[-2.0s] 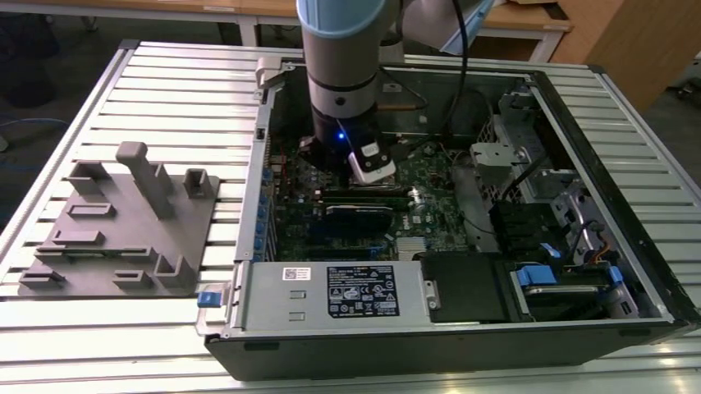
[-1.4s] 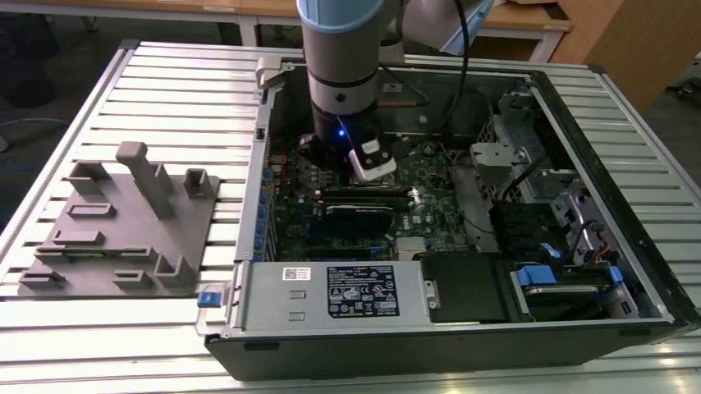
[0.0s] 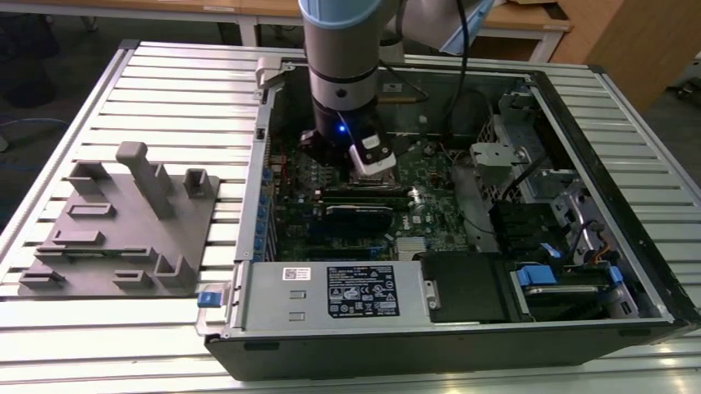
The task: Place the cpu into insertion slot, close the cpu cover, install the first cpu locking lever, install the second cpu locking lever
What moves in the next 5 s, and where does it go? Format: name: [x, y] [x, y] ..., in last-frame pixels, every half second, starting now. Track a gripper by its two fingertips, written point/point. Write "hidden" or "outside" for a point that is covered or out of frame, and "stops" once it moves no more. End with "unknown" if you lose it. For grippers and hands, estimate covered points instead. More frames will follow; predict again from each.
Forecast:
gripper: [346, 183]/[346, 183] [350, 182]/[349, 182] [352, 182]/[352, 182] [356, 181]/[356, 181] [363, 180]/[363, 180] stops

